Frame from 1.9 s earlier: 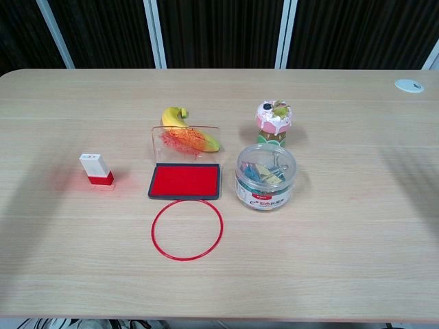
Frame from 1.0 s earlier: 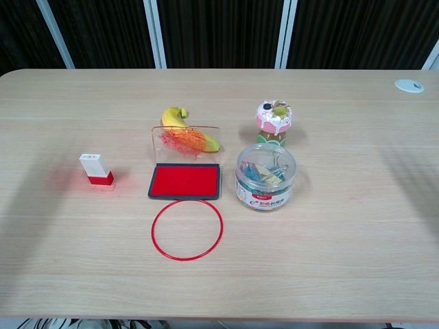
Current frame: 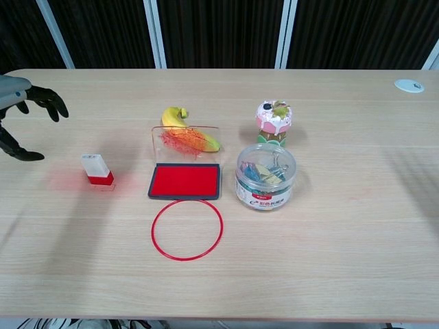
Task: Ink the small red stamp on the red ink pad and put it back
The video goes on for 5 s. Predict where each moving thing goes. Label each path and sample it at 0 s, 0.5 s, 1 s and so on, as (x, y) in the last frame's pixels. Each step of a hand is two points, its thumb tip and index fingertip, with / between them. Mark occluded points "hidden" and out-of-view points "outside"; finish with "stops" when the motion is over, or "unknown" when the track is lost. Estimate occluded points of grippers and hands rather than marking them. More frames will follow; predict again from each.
small white and red stamp: (97, 169) (97, 169) (97, 169) (97, 169) (97, 170) (102, 164) (123, 154) (151, 155) (171, 161) (178, 167) (178, 170)
silver and black robot hand: (43, 157)/(67, 116) (82, 166)/(100, 138) (91, 172)/(105, 153) (93, 171)/(103, 159) (94, 171)/(102, 162) (101, 163)/(109, 155) (123, 154)/(130, 145) (152, 154)/(159, 146) (173, 160)/(179, 152) (179, 166)/(186, 158) (181, 169)/(187, 162)

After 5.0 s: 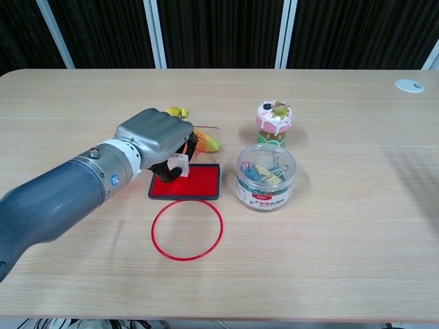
small white and red stamp: (178, 170) (178, 170) (178, 170) (178, 171) (178, 165) (153, 143) (105, 146) (91, 159) (96, 167) (98, 170) (98, 171)
silver and black robot hand: (181, 169)/(187, 162) (181, 169)/(187, 161) (180, 169)/(187, 162) (180, 171)/(187, 163) (181, 164)/(188, 156) (154, 143)/(162, 134) (107, 146)/(114, 138) (93, 159)/(100, 152) (98, 167)/(104, 160) (99, 170)/(106, 163) (99, 172)/(105, 164)

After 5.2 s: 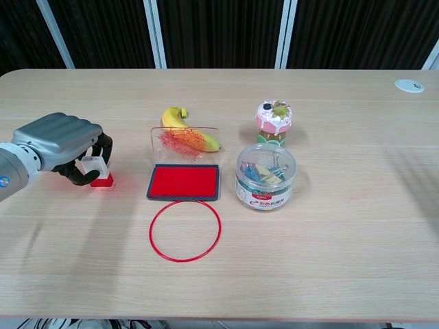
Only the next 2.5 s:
silver and black robot hand: (99, 172)/(105, 164) (97, 173)/(103, 165) (92, 177)/(101, 162) (77, 173)/(94, 139) (48, 146)/(73, 77) outside

